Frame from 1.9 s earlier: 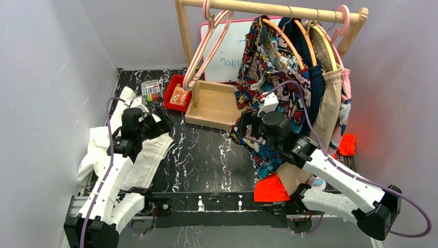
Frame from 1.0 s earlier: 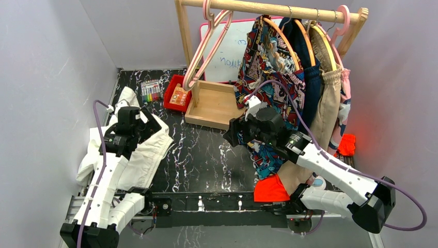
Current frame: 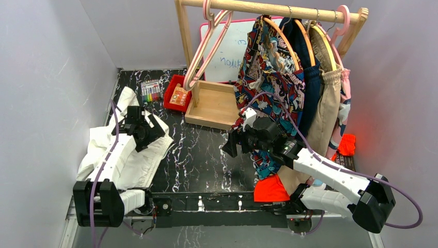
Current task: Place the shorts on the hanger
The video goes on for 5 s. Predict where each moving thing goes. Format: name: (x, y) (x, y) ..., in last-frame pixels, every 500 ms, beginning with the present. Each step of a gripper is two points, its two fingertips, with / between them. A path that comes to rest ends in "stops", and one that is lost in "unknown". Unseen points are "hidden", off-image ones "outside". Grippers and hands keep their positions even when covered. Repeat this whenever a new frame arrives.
white shorts: (125, 146) (125, 146) (127, 145) (137, 141) (148, 149) (154, 152) (155, 151) (159, 150) (188, 150) (194, 153) (193, 152)
robot's left gripper: (147, 146)/(162, 136) (154, 149)/(170, 141) (161, 145)/(162, 145) (165, 119)/(166, 118) (174, 138)/(175, 137) (171, 137)/(172, 136) (169, 138)/(170, 137) (172, 136)/(173, 135) (171, 147)/(183, 141) (172, 145)/(189, 141) (188, 155)/(208, 160)
robot's right gripper: (223, 147)/(237, 139) (223, 147)/(238, 139) (224, 147)/(239, 139) (223, 146)/(236, 138) (217, 147)/(230, 139) (204, 163)/(215, 159) (199, 164)/(207, 163) (206, 146)/(206, 146) (231, 147)/(231, 147) (236, 148)/(236, 148) (239, 141)/(239, 141)

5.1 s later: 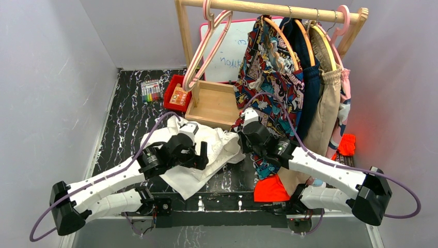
white shorts: (192, 152) (192, 152) (191, 151) (190, 151) (191, 151) (191, 152) (193, 151) (198, 150) (197, 153) (198, 157) (203, 161)
robot's left gripper: (188, 155)/(208, 160) (189, 157)/(208, 166) (188, 158)/(205, 166) (192, 161)/(193, 161) (186, 153)/(187, 153) (185, 154)/(187, 154) (181, 151)/(183, 151) (160, 116)/(161, 115) (165, 94)/(166, 94) (191, 134)/(193, 135) (208, 145)/(209, 146)
robot's right gripper: (239, 141)/(239, 141) (240, 142)/(240, 142) (239, 142)/(239, 142) (239, 142)/(239, 142) (231, 145)/(243, 143) (235, 165)/(246, 165) (238, 161)/(238, 161) (239, 110)/(239, 110) (233, 117)/(233, 117) (233, 163)/(237, 159) (226, 149)/(235, 139)

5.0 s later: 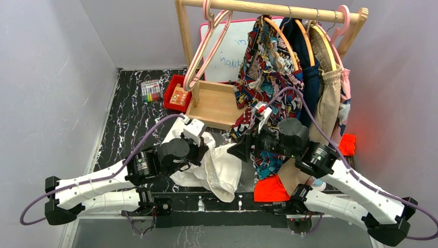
robot's left gripper: (207, 145)/(208, 146) (221, 148)/(222, 148) (224, 147)/(225, 148) (222, 145)/(227, 149) (203, 146)/(221, 156) (212, 165)/(229, 173) (217, 165)/(236, 172) (216, 160)/(235, 163) (207, 134)/(209, 135) (184, 122)/(185, 123) (195, 145)/(197, 146)
robot's right gripper: (227, 149)/(236, 139) (222, 152)/(231, 143) (225, 151)/(232, 145) (229, 144)/(229, 144) (233, 134)/(233, 134) (236, 124)/(236, 124) (234, 124)/(234, 124) (231, 125)/(231, 125) (232, 110)/(232, 110) (242, 113)/(242, 113) (236, 149)/(237, 149)

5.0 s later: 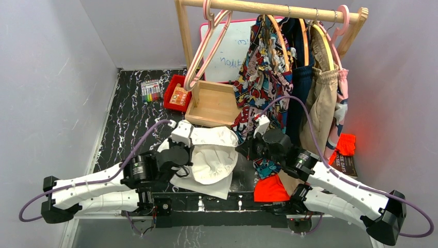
robot's left gripper: (192, 144)/(193, 144) (197, 145)/(198, 146) (196, 145)/(198, 145) (196, 145)/(197, 145) (196, 145)/(197, 146) (197, 145)/(198, 145) (200, 139)/(202, 139) (190, 141)/(209, 143) (196, 167)/(217, 172) (194, 172)/(212, 174) (195, 172)/(199, 172)
robot's right gripper: (236, 147)/(236, 147) (233, 154)/(243, 148) (228, 162)/(241, 152) (229, 158)/(239, 150) (225, 161)/(237, 151) (233, 151)/(233, 151) (234, 141)/(234, 141) (239, 144)/(239, 144) stops

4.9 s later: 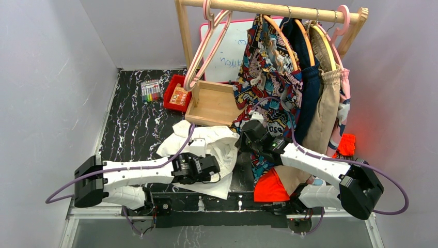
white shorts: (201, 158) (200, 140) (200, 130) (202, 128) (204, 126) (207, 129) (205, 129) (201, 112) (202, 111) (204, 123) (208, 129)
robot's left gripper: (194, 172)/(205, 173) (191, 148)/(193, 148) (150, 110)/(152, 109) (149, 69)/(151, 69) (159, 94)/(161, 94) (166, 104)/(167, 104) (160, 110)/(161, 109) (150, 71)/(152, 71) (158, 96)/(159, 96) (158, 103)/(159, 103) (130, 101)/(130, 102)
robot's right gripper: (237, 144)/(237, 144) (235, 131)/(235, 131) (241, 96)/(241, 96) (237, 70)/(237, 70) (243, 95)/(243, 95) (239, 105)/(239, 105) (241, 106)/(241, 106) (241, 76)/(241, 76) (244, 98)/(244, 98) (248, 109)/(248, 109) (295, 108)/(295, 108)

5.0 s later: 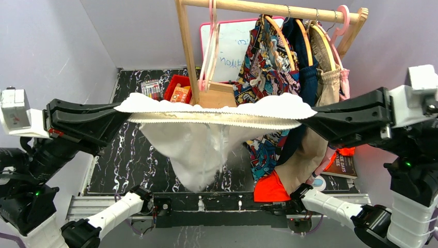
white shorts: (209, 129) (203, 161) (205, 160) (209, 159) (211, 158) (213, 164) stops
robot's left gripper: (130, 101)/(131, 102) (160, 97)/(161, 98) (164, 113)/(165, 114) (174, 135)/(175, 134) (176, 129)/(177, 129) (181, 147)/(182, 147) (180, 150)/(186, 148) (174, 151)/(190, 145) (168, 140)/(187, 135) (153, 131)/(175, 128) (149, 127)/(171, 125)
robot's right gripper: (294, 107)/(294, 107) (243, 110)/(243, 110) (244, 112)/(244, 112) (242, 131)/(242, 131) (239, 125)/(239, 125) (239, 141)/(239, 141) (236, 147)/(243, 145) (236, 149)/(248, 145) (239, 146)/(251, 138) (245, 132)/(256, 120) (230, 74)/(244, 70)

